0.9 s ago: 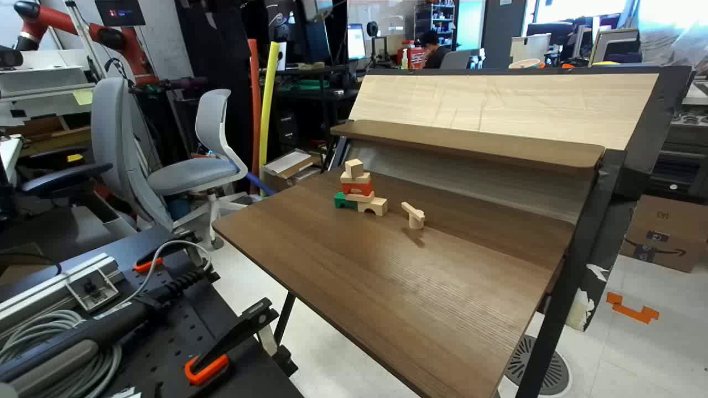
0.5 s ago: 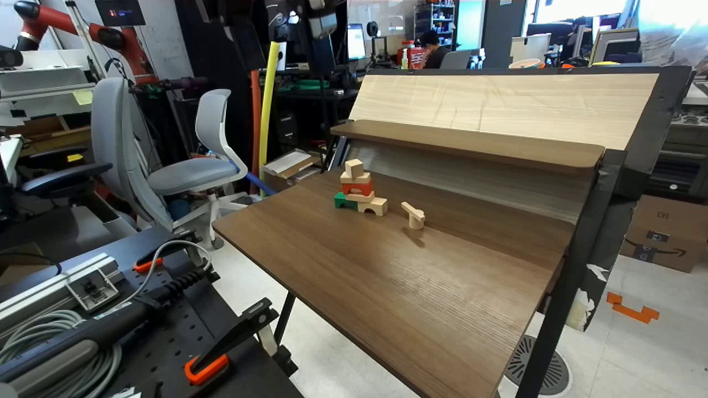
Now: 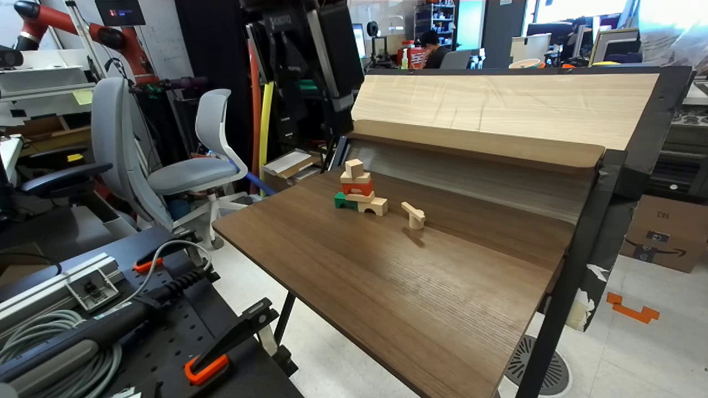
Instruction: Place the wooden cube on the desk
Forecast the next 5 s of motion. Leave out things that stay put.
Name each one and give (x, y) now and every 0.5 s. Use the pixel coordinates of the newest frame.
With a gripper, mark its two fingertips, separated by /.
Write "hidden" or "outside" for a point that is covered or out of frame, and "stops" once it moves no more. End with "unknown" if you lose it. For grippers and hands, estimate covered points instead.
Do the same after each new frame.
gripper: (343, 130)/(301, 117) (345, 172)/(322, 150) (369, 166)/(353, 145) (379, 167)/(363, 147) (379, 165)/(362, 146) (378, 166)/(361, 147) (372, 169)/(355, 150) (366, 167)/(349, 149) (362, 168)/(346, 151) (356, 172)/(349, 165) (358, 173)/(352, 166)

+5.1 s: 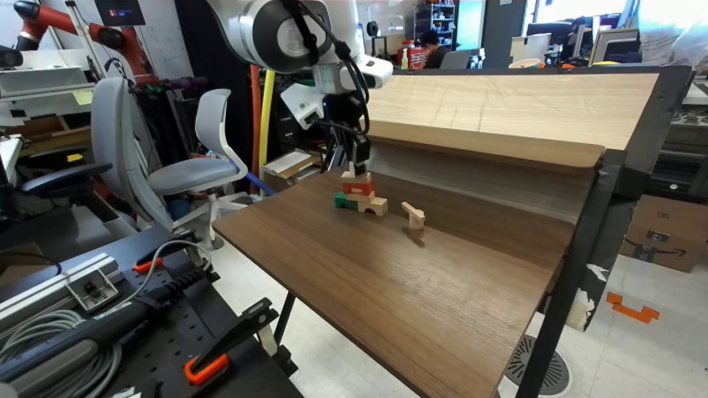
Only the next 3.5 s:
small wooden cube: (357, 168) (377, 165) (418, 172) (459, 189) (450, 214) (447, 226) (447, 232) (446, 235)
gripper: (360, 173)/(353, 165) (378, 170)/(372, 162) (425, 174)/(418, 165) (463, 196)/(459, 185) (443, 227)/(445, 216) (444, 233)/(447, 223) (445, 238)/(452, 223) (457, 218)/(460, 193)

